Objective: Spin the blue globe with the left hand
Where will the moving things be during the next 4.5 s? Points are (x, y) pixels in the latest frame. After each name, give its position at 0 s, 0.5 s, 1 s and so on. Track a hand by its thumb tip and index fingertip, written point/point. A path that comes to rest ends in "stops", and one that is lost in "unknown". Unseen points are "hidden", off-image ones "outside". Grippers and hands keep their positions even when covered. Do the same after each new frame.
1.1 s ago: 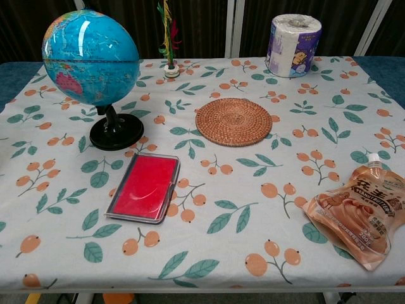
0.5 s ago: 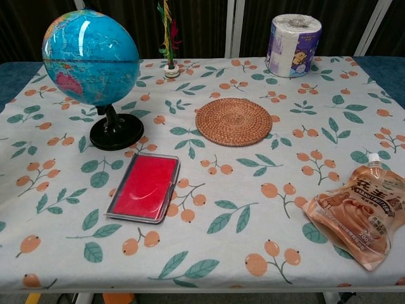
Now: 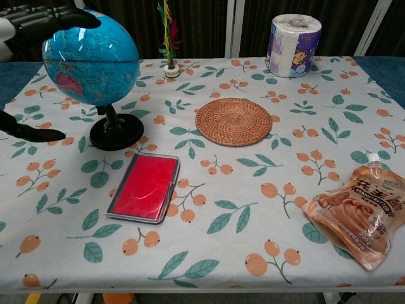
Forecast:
left robot hand: (65, 136)/(100, 23) (61, 145)/(94, 43) (1, 153)/(0, 54) (3, 125)/(0, 9) (62, 132)/(90, 25) (20, 144)/(39, 46) outside (39, 127)/(63, 14) (58, 137)/(86, 34) outside

